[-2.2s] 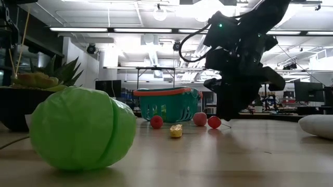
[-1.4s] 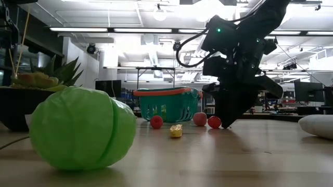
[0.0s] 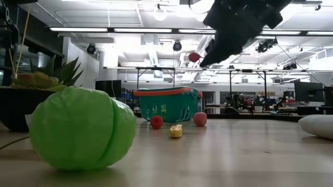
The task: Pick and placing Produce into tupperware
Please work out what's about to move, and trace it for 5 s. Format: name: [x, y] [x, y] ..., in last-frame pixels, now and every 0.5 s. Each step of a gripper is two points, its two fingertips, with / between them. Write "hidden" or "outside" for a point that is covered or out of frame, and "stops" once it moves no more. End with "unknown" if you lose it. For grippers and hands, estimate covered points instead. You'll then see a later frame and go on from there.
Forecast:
red cherry with stem: [194, 57] [187, 48] [179, 39] [169, 50] [165, 59] [169, 66] [173, 72] hidden hidden hidden hidden
robot's right gripper: [201, 67]/[201, 67] [186, 33]/[186, 33] [183, 42]/[183, 42] [169, 61]/[169, 61] [167, 67]/[167, 67] [178, 64]/[178, 64] [179, 80]/[179, 80] [183, 95]/[183, 95] [183, 98]/[183, 98] stops

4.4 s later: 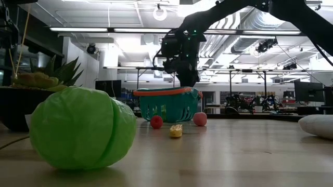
robot's right gripper: [184, 98]/[184, 98] [184, 97]/[184, 98] [181, 97]/[182, 98] [158, 60]/[159, 63] [169, 34]/[170, 37] [197, 44]/[198, 48] [213, 66]/[210, 74] [214, 89]/[211, 90] [212, 97]/[209, 98] [218, 99]/[215, 100] [213, 105]/[211, 105]

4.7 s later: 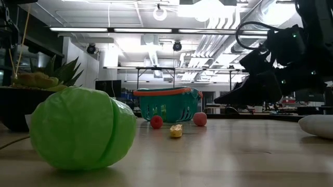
small pink peach: [200, 119] [200, 119] [200, 119] [200, 119] [200, 119] [200, 119] [200, 119] [200, 119] [198, 115] [195, 106] [191, 97]
robot's right gripper: [217, 102]/[214, 102] [213, 106]/[210, 106] [213, 112]/[210, 111] [201, 112]/[199, 111] [201, 116]/[200, 116] [198, 119]/[197, 118] [200, 122]/[199, 121] [200, 123]/[199, 121] [200, 122]/[199, 121] [197, 116]/[197, 116] [191, 98]/[191, 100]

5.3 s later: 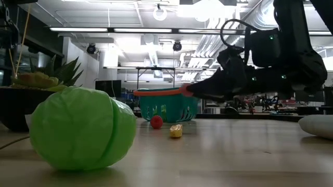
small pink peach: [187, 90] [182, 59] [193, 37] [205, 32] [212, 30] [212, 31] [209, 34] [201, 41] [191, 53] [183, 69] [177, 82]
robot's right gripper: [187, 91]/[186, 93] [181, 59]/[180, 64] [191, 36]/[190, 41] [206, 28]/[205, 33] [211, 26]/[211, 29] [211, 33]/[212, 35] [207, 33]/[208, 34] [202, 41]/[202, 42] [194, 54]/[194, 55] [183, 68]/[183, 68] [178, 82]/[178, 82]

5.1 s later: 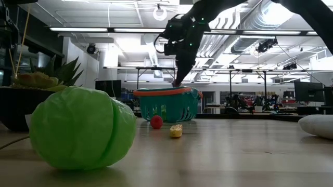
robot's right gripper: [177, 83]/[177, 84] [178, 92]/[178, 93] [179, 96]/[180, 97] [179, 100]/[180, 101] [179, 100]/[181, 101] [178, 100]/[181, 101] [178, 100]/[182, 101] [178, 99]/[182, 102] [163, 76]/[168, 80] [150, 31]/[152, 36] [175, 12]/[174, 14]

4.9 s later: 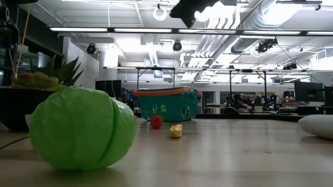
robot's right gripper: [171, 12]/[170, 14] [204, 8]/[204, 8] outside outside outside outside outside outside outside outside outside

